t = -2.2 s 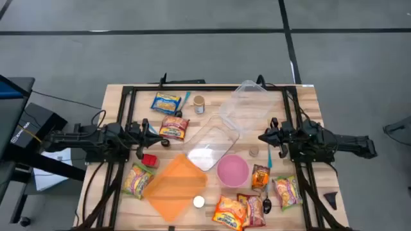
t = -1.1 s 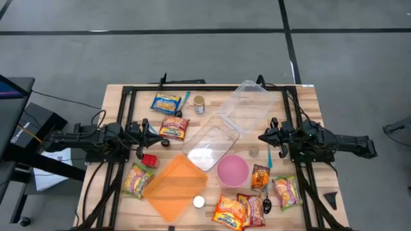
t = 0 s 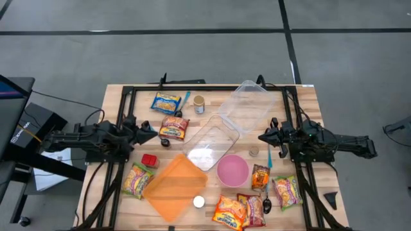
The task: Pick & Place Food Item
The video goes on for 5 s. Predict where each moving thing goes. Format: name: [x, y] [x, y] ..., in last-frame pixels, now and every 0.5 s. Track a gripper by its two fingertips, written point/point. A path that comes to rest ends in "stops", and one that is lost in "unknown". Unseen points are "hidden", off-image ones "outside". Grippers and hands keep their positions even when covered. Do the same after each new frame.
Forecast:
robot's left gripper: [158, 133]/[158, 134] [157, 122]/[156, 123] [144, 102]/[143, 106] [151, 102]/[150, 107] [142, 89]/[142, 96] [146, 67]/[152, 78] [147, 66]/[153, 76] [148, 67]/[154, 77] [156, 70]/[162, 81] [171, 62]/[180, 75] [180, 100]/[181, 112]
robot's right gripper: [258, 137]/[258, 137] [258, 137]/[258, 137] [271, 118]/[271, 118] [283, 106]/[283, 106] [292, 102]/[289, 100] [311, 99]/[303, 93] [317, 89]/[310, 80] [300, 82]/[296, 72] stops

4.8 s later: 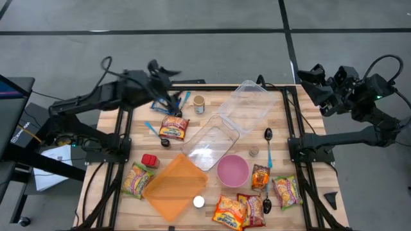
red snack bag: [174, 128] [174, 128] [174, 128] [174, 128] [174, 128] [176, 125] [182, 117] [192, 103] [207, 95] [220, 88] [225, 90]
robot's left gripper: [183, 76]/[189, 89] [174, 117]/[172, 128] [178, 125]/[175, 135] [175, 123]/[173, 130] [173, 124]/[172, 130] [174, 125]/[174, 125] [175, 118]/[175, 118] [187, 105]/[187, 105] [205, 89]/[205, 89] [220, 83]/[220, 83] [223, 90]/[223, 90]
robot's right gripper: [299, 82]/[295, 73] [299, 83]/[295, 73] [299, 86]/[295, 76] [299, 86]/[294, 76] [299, 86]/[294, 76] [299, 86]/[294, 76] [299, 86]/[294, 76] [292, 90]/[289, 80] [271, 98]/[270, 88] [247, 107]/[248, 98] [241, 104]/[243, 94]

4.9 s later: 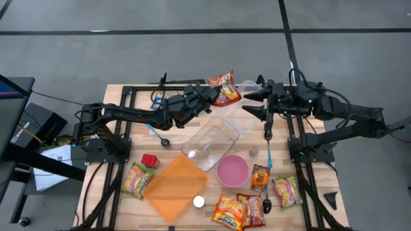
red snack bag: [224, 89] [226, 94] [228, 96] [227, 96] [228, 97] [227, 97] [227, 98] [227, 96] [241, 92] [251, 97] [253, 102]
robot's left gripper: [222, 87]/[222, 87] [223, 91]/[223, 91] [226, 94]/[226, 94] [226, 94]/[226, 94] [226, 95]/[226, 95] [226, 95]/[226, 95] [226, 95]/[226, 95] [226, 95]/[226, 95] [225, 98]/[227, 99] [211, 89]/[214, 96] [203, 88]/[206, 94]
robot's right gripper: [242, 106]/[243, 96] [241, 93]/[245, 88] [238, 96]/[240, 94] [237, 98]/[240, 97] [238, 94]/[240, 93] [238, 94]/[240, 92] [234, 97]/[236, 95] [234, 93]/[234, 92] [246, 88]/[246, 88] [258, 94]/[258, 94] [253, 101]/[253, 101]

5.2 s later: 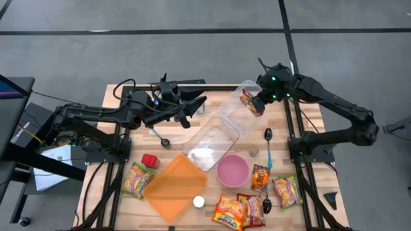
robot's left gripper: [204, 91]/[207, 97] [205, 94]/[207, 100] [205, 95]/[207, 101] [205, 96]/[207, 103] stops
robot's right gripper: [253, 98]/[253, 98] [250, 99]/[250, 99] [252, 99]/[252, 99] [254, 102]/[254, 102] [252, 101]/[253, 100] [257, 100]/[258, 99] [261, 88]/[263, 87] [263, 99]/[264, 97] [267, 102]/[268, 101] [270, 114]/[270, 113] [275, 134]/[275, 133]

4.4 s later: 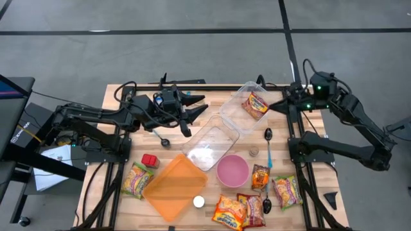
small clear shaker jar: [254, 151] [254, 151] [254, 151] [254, 151] [254, 151] [254, 151] [254, 151] [254, 151] [255, 153] [242, 161] [206, 172]
robot's left gripper: [205, 97]/[208, 104] [205, 97]/[208, 105] [205, 98]/[208, 106] [206, 99]/[209, 108] [206, 99]/[209, 108] [206, 99]/[209, 108] [206, 99]/[209, 108] [206, 99]/[209, 108] [206, 100]/[208, 109] [171, 99]/[175, 106] [151, 123]/[151, 131]
robot's right gripper: [269, 108]/[269, 107] [274, 131]/[274, 130] [274, 146]/[274, 144] [265, 149]/[269, 141] [257, 159]/[262, 151] [254, 154]/[259, 146] [252, 153]/[256, 145] [252, 152]/[255, 147] [255, 153]/[258, 148] [244, 165]/[244, 157] [199, 172]/[201, 163]

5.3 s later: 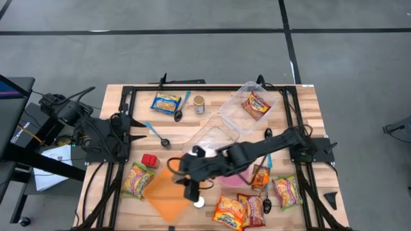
small clear shaker jar: [178, 178] hidden hidden hidden hidden hidden hidden hidden [189, 185] stops
robot's right gripper: [176, 180]/[179, 171] [175, 188]/[178, 180] [179, 188]/[183, 181] [185, 186]/[189, 180] [185, 185]/[189, 179] [186, 187]/[190, 180] [184, 189]/[192, 177] [179, 189]/[186, 177] [184, 166]/[193, 153] [226, 143]/[237, 130] [229, 141]/[239, 126]

